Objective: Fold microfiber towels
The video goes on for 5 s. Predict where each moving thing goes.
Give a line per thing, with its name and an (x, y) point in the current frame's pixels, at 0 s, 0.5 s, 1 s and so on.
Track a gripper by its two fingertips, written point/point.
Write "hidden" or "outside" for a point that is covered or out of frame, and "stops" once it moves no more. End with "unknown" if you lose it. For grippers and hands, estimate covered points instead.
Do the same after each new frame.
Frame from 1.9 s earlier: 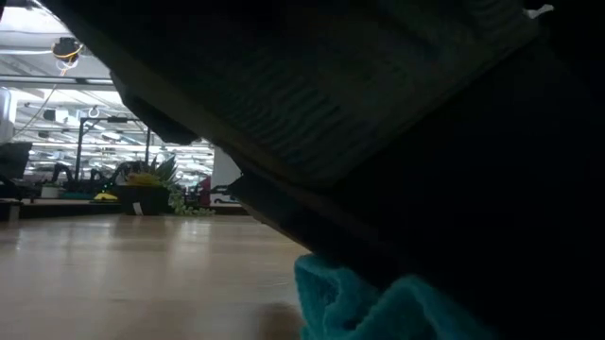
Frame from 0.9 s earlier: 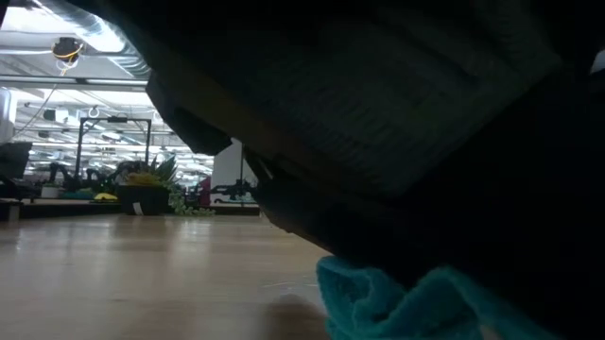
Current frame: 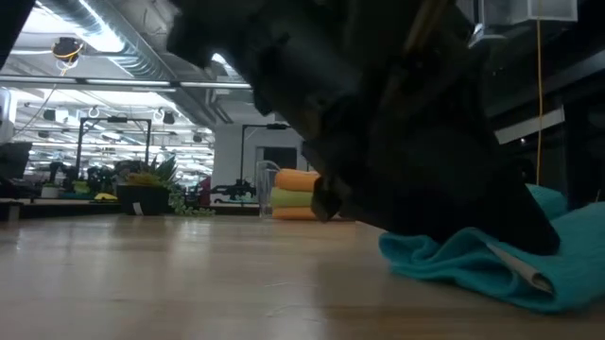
teal microfiber towel: (525, 248) (515, 240) (512, 238) (512, 238) (509, 236) (506, 234) (432, 197) (356, 129) (323, 162) (320, 167) (320, 167)
left gripper: (556, 252)/(544, 245) (535, 240)/(526, 234) (528, 236)/(520, 231) (522, 231)/(512, 227) (435, 160)/(394, 158) (348, 88)/(276, 89) (275, 69)/(254, 65) (247, 110)/(239, 110) (248, 122)/(240, 122) (247, 121)/(239, 121) (243, 114)/(236, 115)
right gripper: outside outside (600, 229)/(541, 220) (578, 267)/(534, 236) (561, 262)/(530, 236) (544, 257)/(527, 236) (434, 208)/(430, 195) (348, 133)/(351, 126) (319, 169)/(321, 162) (321, 170)/(323, 162) (351, 146)/(350, 136)

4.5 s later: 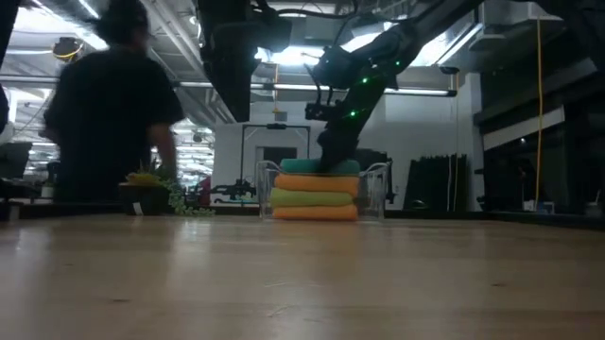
left gripper: (247, 122)/(239, 122) (244, 115)/(236, 116) (240, 108)/(233, 109) (237, 101)/(231, 103) (226, 74)/(219, 79) (185, 84)/(183, 71) (178, 89)/(176, 78) (175, 96)/(171, 85) stops
right gripper: (319, 172)/(321, 163) (349, 148)/(348, 138) (380, 124)/(375, 112) (410, 100)/(402, 87) (436, 111)/(433, 91) (435, 127)/(434, 106) (438, 122)/(440, 103) (454, 120)/(458, 103) (475, 95)/(475, 91) (477, 87)/(477, 81) (477, 86)/(477, 81)

